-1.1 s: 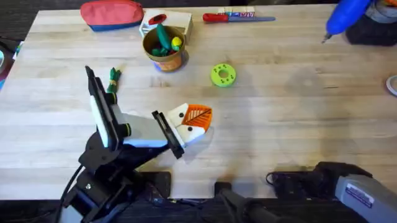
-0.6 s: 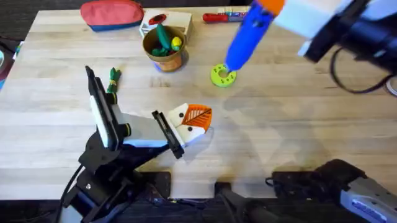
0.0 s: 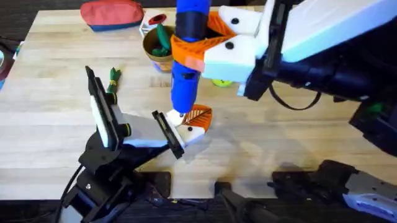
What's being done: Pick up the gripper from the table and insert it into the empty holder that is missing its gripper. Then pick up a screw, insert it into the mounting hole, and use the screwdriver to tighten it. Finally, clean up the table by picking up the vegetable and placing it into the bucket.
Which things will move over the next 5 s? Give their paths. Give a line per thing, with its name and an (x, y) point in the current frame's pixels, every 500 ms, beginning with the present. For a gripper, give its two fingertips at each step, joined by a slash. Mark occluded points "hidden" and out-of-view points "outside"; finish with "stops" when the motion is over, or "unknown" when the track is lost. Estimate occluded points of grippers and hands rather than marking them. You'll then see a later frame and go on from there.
blue electric screwdriver: (190, 48) (186, 47) (184, 45) (182, 46) (181, 48) (181, 51) (193, 42) (213, 25) (251, 25) (288, 41) hidden
right gripper: (172, 38)/(179, 29) (168, 39)/(175, 30) (166, 37)/(173, 28) (164, 39)/(172, 29) (163, 42)/(171, 32) (163, 46)/(170, 35) (176, 35)/(183, 26) (199, 15)/(206, 10) (239, 18)/(245, 13) (281, 49)/(284, 40) (281, 54)/(291, 49)

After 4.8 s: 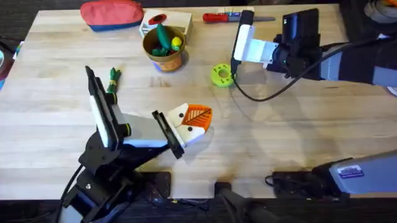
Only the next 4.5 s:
green toy asparagus bundle: (114, 81) (114, 81) (114, 81) (114, 81) hidden (114, 81) (115, 81) (120, 59) (136, 31) (153, 38)
left gripper: (211, 108)/(212, 111) (197, 99)/(210, 108) (183, 89)/(209, 106) (142, 78)/(181, 85) (120, 76)/(162, 79) (84, 77)/(122, 72) (97, 82)/(125, 77) (115, 60)/(124, 59) (131, 32)/(140, 33) (147, 38)/(156, 40)
right gripper: (281, 59)/(285, 50) (281, 46)/(300, 46) (282, 32)/(316, 42) (287, 19)/(326, 34) (286, 25)/(326, 39) (284, 33)/(324, 47) (287, 21)/(327, 36) (288, 19)/(328, 34) (286, 26)/(326, 40) (283, 36)/(323, 50)

